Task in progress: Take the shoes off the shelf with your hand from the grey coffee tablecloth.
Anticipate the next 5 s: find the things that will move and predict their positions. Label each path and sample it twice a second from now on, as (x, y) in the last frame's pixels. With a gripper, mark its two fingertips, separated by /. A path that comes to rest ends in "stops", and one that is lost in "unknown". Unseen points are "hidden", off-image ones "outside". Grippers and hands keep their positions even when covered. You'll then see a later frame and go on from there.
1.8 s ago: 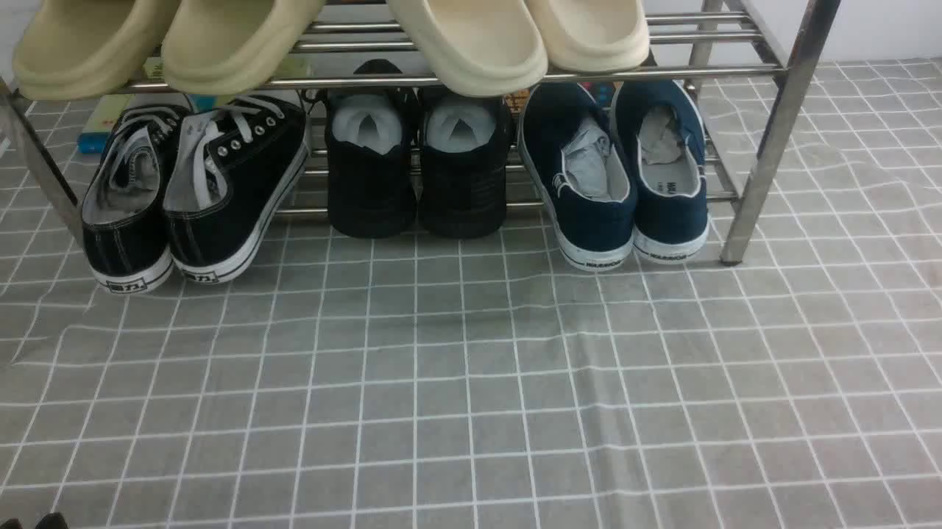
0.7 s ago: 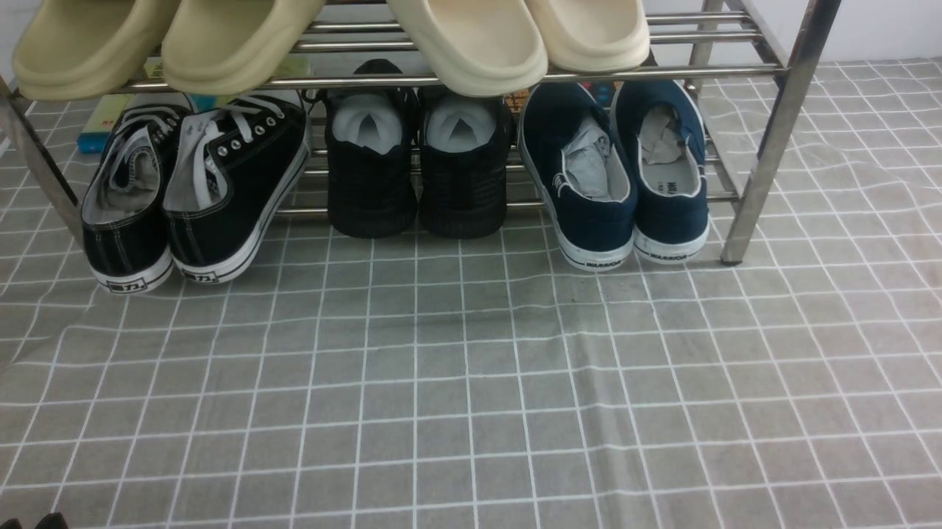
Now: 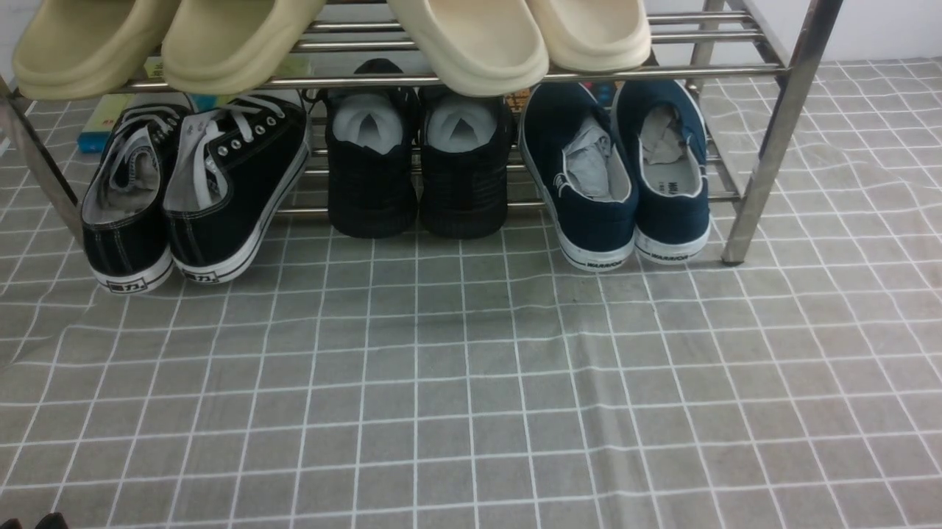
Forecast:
navy slip-on shoe: (577, 176) (577, 176) (577, 176) (579, 178) (585, 182) (591, 186) (603, 257) (617, 345) (580, 352) (567, 365) (567, 366)
robot's right gripper: outside outside (735, 300)/(737, 299) (572, 206)/(598, 195) (558, 217)/(590, 197) (575, 216)/(579, 214) (573, 222)/(579, 220) (590, 380)/(596, 377) (543, 394)/(550, 390) (563, 306)/(617, 274) (627, 180)/(681, 160)

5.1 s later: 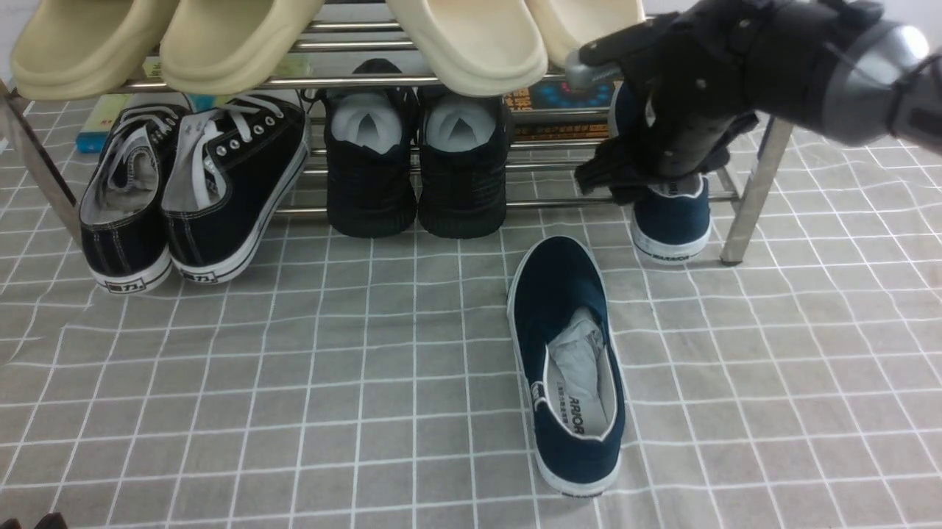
navy slip-on shoe: (661, 170) (681, 227) (693, 297) (697, 354) (696, 367) stops
robot's right gripper: (622, 192)/(672, 173) (659, 255)/(663, 254) (653, 376)/(656, 375) (663, 431)/(667, 430) (645, 365)/(692, 346) (823, 312)/(823, 312) (824, 368)/(825, 368) (835, 367)/(837, 366) outside outside outside

